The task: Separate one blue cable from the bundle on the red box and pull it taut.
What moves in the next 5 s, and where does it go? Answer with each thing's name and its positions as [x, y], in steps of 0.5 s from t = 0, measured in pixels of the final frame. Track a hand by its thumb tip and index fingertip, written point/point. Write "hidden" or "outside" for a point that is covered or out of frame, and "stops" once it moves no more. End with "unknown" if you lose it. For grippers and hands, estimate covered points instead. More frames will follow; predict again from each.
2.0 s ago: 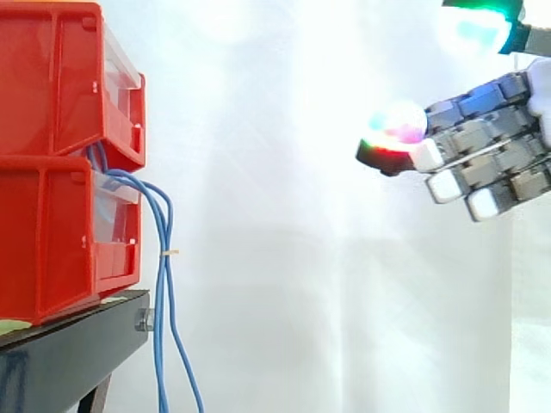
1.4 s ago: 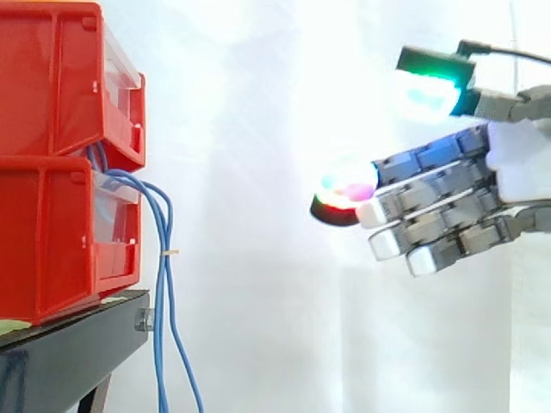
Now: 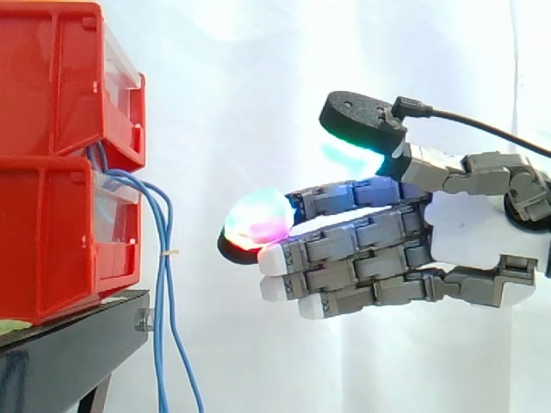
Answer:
blue cable: [169, 271] [169, 271] [169, 271] [169, 271] [169, 271] [168, 271] [168, 270] [176, 269] [190, 267] [216, 253] [241, 231]
blue cable with yellow tag: [163, 262] [163, 262] [163, 262] [163, 262] [162, 262] [159, 262] [156, 260] [162, 260] [174, 260] [199, 254] [224, 239]
blue cable: [160, 268] [160, 268] [160, 268] [160, 268] [160, 268] [157, 268] [154, 267] [161, 266] [175, 265] [204, 260] [233, 243]
five-fingered robot hand: [325, 152]/[238, 214] [373, 165]/[291, 239] [396, 195]/[317, 275] [321, 299]/[236, 357] [251, 275]/[165, 342] [201, 279]/[120, 349] [191, 276]/[111, 345] [196, 272]/[123, 329] [207, 272]/[139, 313] [231, 244]/[177, 290] [237, 203]/[191, 236]

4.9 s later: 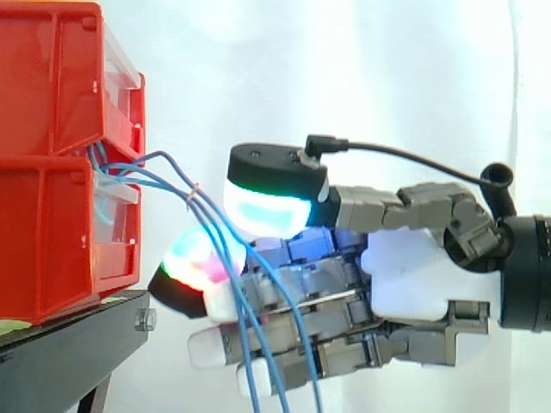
blue cable: [235, 236] [265, 211] [280, 198] [279, 192] [276, 188] [279, 187] [289, 185] [291, 187] [285, 193] [306, 189] [313, 197]
blue cable with yellow tag: [218, 245] [247, 213] [267, 200] [272, 198] [272, 195] [272, 197] [271, 208] [268, 216] [199, 251] [192, 252] [183, 256]
blue cable: [226, 249] [258, 220] [276, 208] [280, 204] [280, 199] [283, 192] [290, 188] [290, 188] [282, 194] [307, 194] [303, 205]
five-fingered robot hand: [234, 208]/[186, 244] [248, 181]/[209, 204] [254, 154]/[221, 185] [258, 154]/[229, 182] [263, 161]/[233, 176] [266, 154]/[234, 168] [268, 144]/[237, 166] [269, 145]/[244, 171] [281, 164]/[249, 167] [298, 151]/[270, 185] [300, 173]/[284, 194]

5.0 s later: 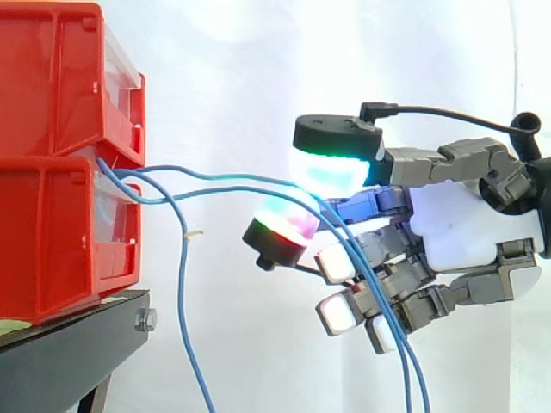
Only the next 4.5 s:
blue cable: [313, 197] [310, 200] [341, 163] [353, 164] [354, 165] [348, 165] [344, 167] [342, 170] stops
blue cable with yellow tag: [183, 256] [176, 260] [178, 259] [182, 258] [178, 259] [168, 262] stops
blue cable: [303, 205] [300, 209] [319, 188] [337, 186] [287, 210] [192, 250] [154, 267] stops
five-fingered robot hand: [300, 173]/[284, 194] [300, 181]/[285, 201] [320, 114]/[306, 160] [334, 129]/[321, 157] [341, 140]/[328, 159] [345, 148]/[330, 165] [348, 154]/[330, 171] [352, 160]/[329, 175] [354, 163]/[328, 178] [353, 164]/[327, 178]

